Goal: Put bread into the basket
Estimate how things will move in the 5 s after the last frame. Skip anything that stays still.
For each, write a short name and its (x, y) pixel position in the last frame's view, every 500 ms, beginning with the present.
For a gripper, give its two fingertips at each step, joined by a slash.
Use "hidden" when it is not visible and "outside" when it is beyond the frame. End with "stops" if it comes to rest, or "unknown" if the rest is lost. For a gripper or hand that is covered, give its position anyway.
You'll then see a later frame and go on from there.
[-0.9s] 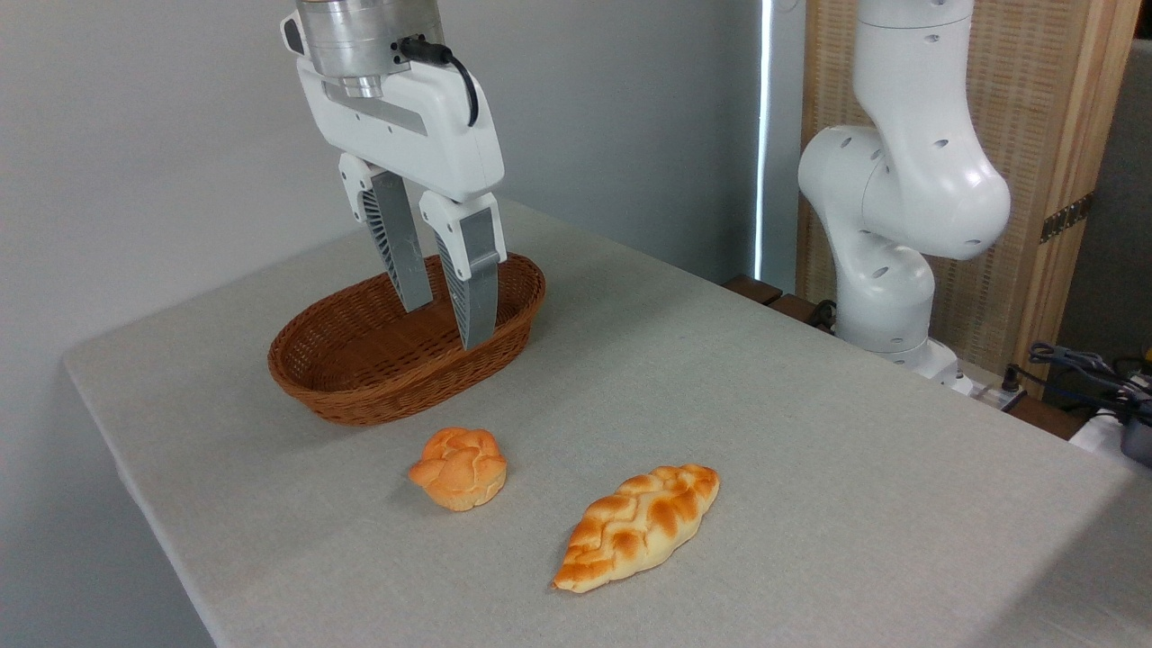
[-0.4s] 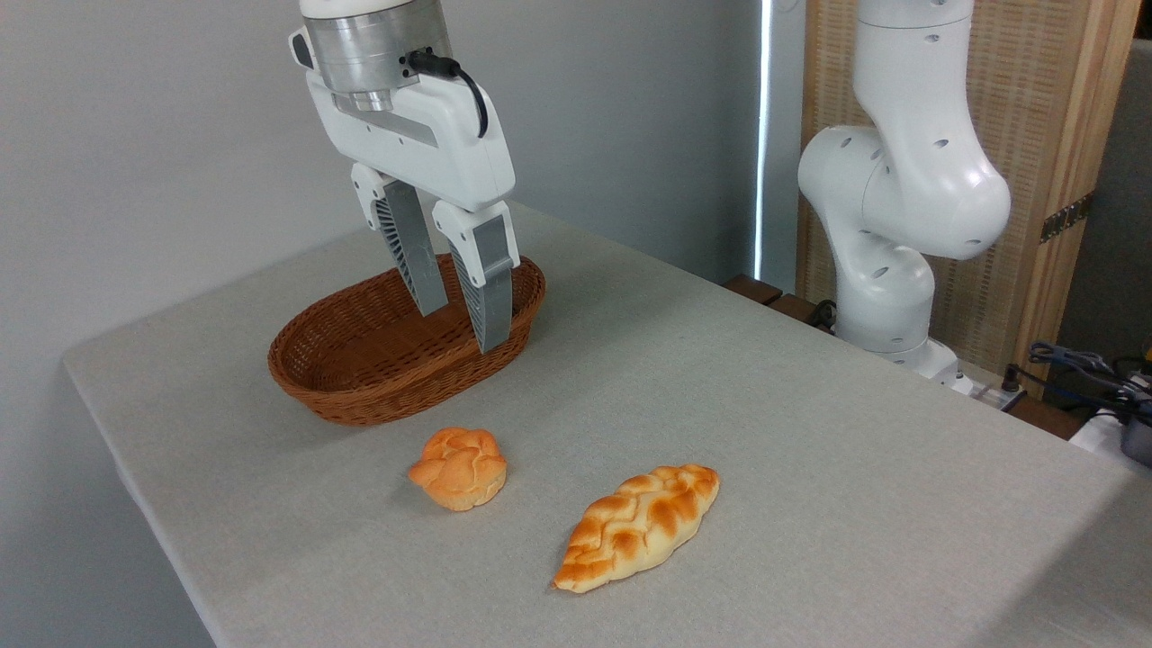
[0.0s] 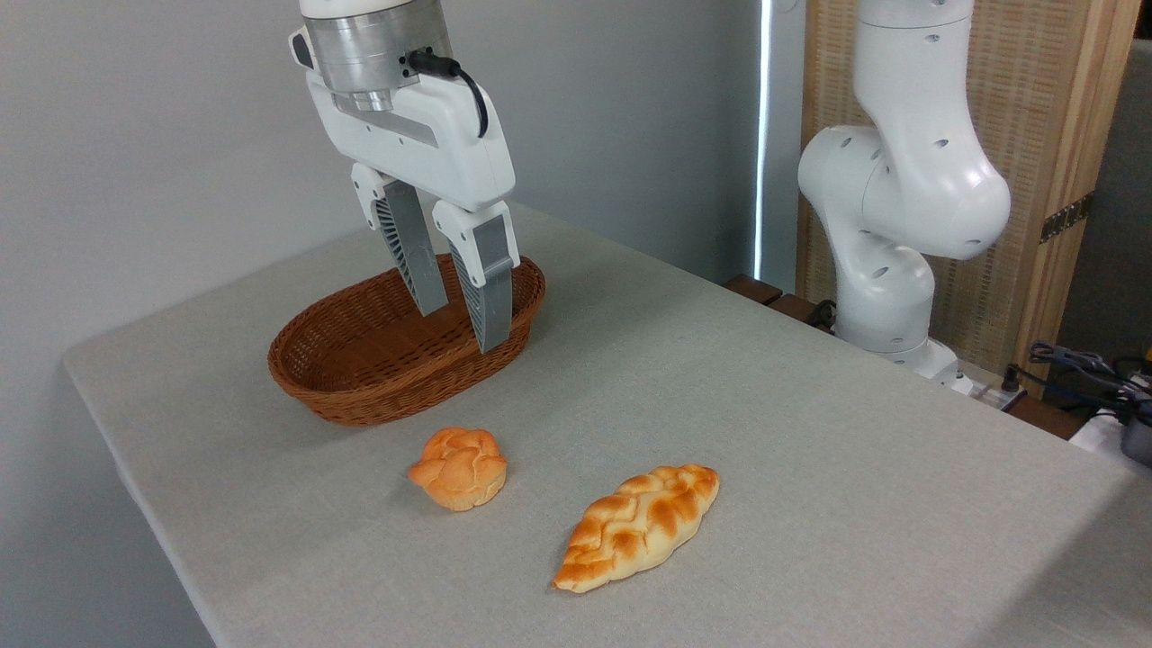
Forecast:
round bread roll: (459, 468) (459, 468) (459, 468) (459, 468) (459, 468) (459, 468) (459, 468) (459, 468) (459, 468) (459, 468) (423, 437)
white gripper with gray fingers: (434, 310)/(493, 347) (437, 310)/(499, 346) (441, 315)/(502, 355) (451, 341)/(511, 382) (454, 365)/(508, 407) (450, 398)/(493, 443) (443, 414)/(482, 461) (446, 426)/(482, 469) (449, 438)/(481, 478) (452, 450)/(481, 486) (421, 415)/(447, 447)

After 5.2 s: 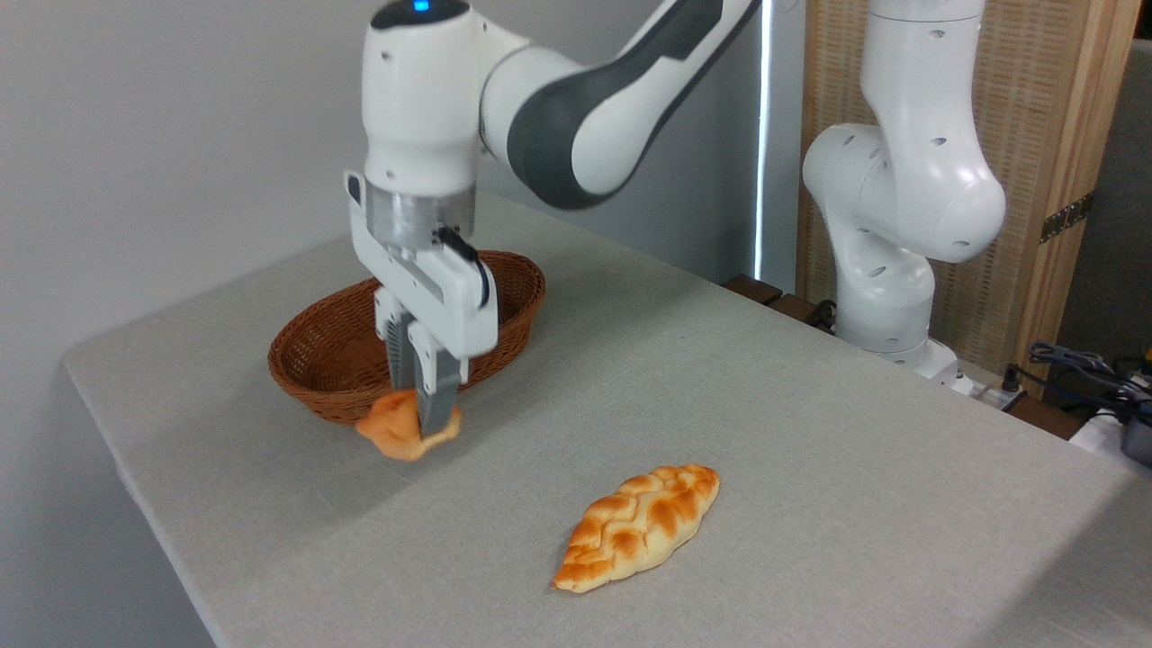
round bread roll: (409, 425) (391, 299) (368, 315) (366, 335) (376, 346) stops
white gripper with gray fingers: (409, 401)/(434, 432) (387, 281)/(416, 306) (363, 296)/(390, 322) (353, 313)/(384, 343) (350, 321)/(387, 356) (359, 316)/(401, 353) (374, 303)/(421, 338) (390, 290)/(440, 323) (410, 288)/(466, 321) (434, 294)/(495, 328) (441, 298)/(502, 332)

